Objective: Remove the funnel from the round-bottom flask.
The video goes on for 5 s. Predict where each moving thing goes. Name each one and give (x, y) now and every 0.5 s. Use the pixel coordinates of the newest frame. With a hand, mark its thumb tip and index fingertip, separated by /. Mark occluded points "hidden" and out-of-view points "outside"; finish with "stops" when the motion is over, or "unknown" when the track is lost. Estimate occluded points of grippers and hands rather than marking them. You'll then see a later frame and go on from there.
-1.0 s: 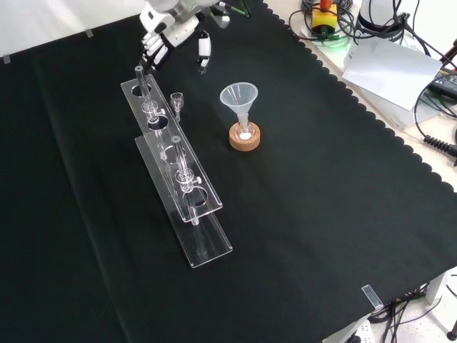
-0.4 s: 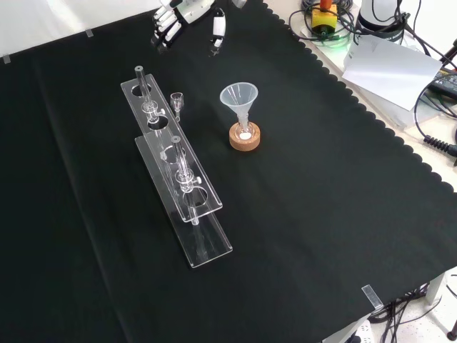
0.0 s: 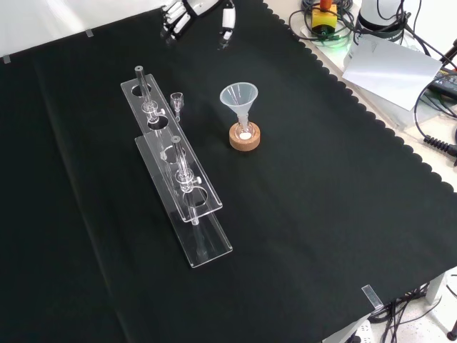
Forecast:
translucent plastic funnel: (240, 101) (240, 101) (240, 101) (240, 101) (240, 101) (240, 101) (240, 101) (240, 101) (240, 99) (241, 93) (243, 88)
white five-fingered robot hand: (221, 49)/(170, 44) (253, 49)/(200, 48) (273, 56)/(216, 59) (274, 67)/(216, 72) (274, 78)/(216, 86) (274, 89)/(216, 99) (272, 93)/(214, 105) (269, 97)/(213, 110) (264, 98)/(214, 111) (262, 97)/(220, 106) (262, 93)/(222, 100)

